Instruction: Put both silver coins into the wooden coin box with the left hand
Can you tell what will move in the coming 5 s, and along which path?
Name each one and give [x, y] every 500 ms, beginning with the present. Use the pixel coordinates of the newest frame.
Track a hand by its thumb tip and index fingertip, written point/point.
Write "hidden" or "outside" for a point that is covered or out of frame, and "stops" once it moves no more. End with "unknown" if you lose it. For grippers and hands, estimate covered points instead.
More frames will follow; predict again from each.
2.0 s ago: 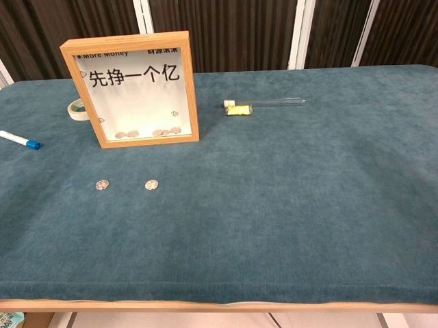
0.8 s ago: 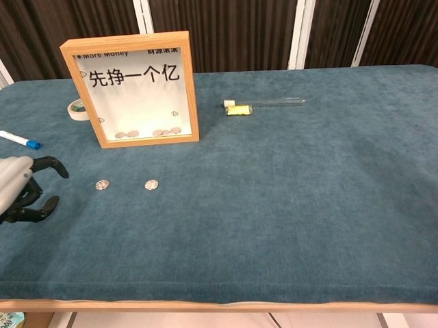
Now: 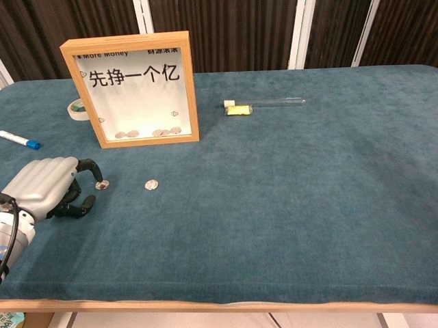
silver coin: [102, 184] [102, 184] [102, 184] [102, 184] [102, 183] [100, 180] [94, 180] [92, 179] [92, 178] [85, 140] [69, 52]
left robot hand: [93, 196]/[101, 181] [96, 193]/[102, 184] [99, 191]/[105, 184] [100, 190]/[107, 183] [100, 188]/[108, 182] [97, 185]/[105, 181] [95, 183]/[97, 179] [94, 181]/[95, 177] [93, 179]/[94, 175] [85, 141]/[86, 137] [67, 51]/[68, 47]

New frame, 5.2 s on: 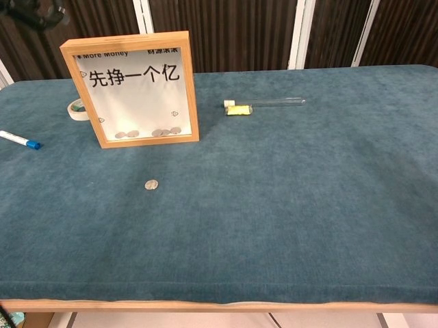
silver coin: [63, 17] [77, 5] [95, 12] [105, 26] [109, 31] [110, 37] [138, 134] stops
left robot hand: [60, 14]/[60, 10] [77, 5]/[74, 1] [95, 13]/[92, 7] [106, 28]/[105, 22] [109, 33]/[109, 27] [110, 40]/[113, 34] [118, 34]/[124, 7] [122, 114]/[132, 90] [128, 190]/[137, 170] [144, 198]/[150, 183] [151, 193]/[155, 182]

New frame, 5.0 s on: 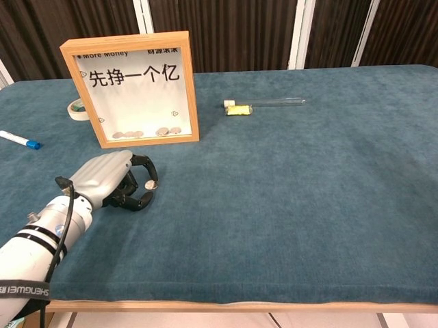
silver coin: [151, 184] [151, 183] [148, 182] [145, 183] [144, 182] [143, 179] [144, 163] [117, 79] [94, 6] [107, 6] [116, 19]
left robot hand: [151, 193]/[155, 182] [150, 191]/[155, 182] [147, 188]/[151, 182] [145, 186]/[147, 181] [144, 184]/[145, 179] [143, 180]/[144, 176] [142, 164]/[143, 159] [115, 80]/[115, 73] [93, 6]/[90, 4] [107, 7]/[103, 3] [116, 21]/[113, 14]

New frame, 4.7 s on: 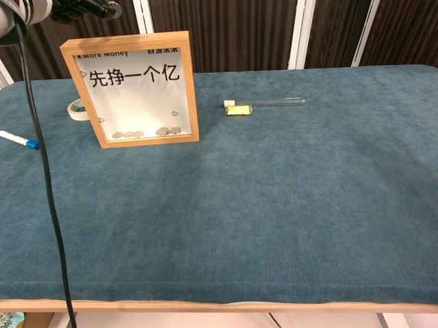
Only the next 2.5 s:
silver coin: [138, 134] [138, 134] [138, 134] [132, 134] [128, 135] [128, 135]
silver coin: [113, 10] [118, 25] [121, 33] [159, 90] [184, 129] [184, 130]
left robot hand: [114, 11]/[109, 4] [118, 27]/[115, 20] [119, 36]/[119, 29] [119, 32]/[122, 24] outside outside

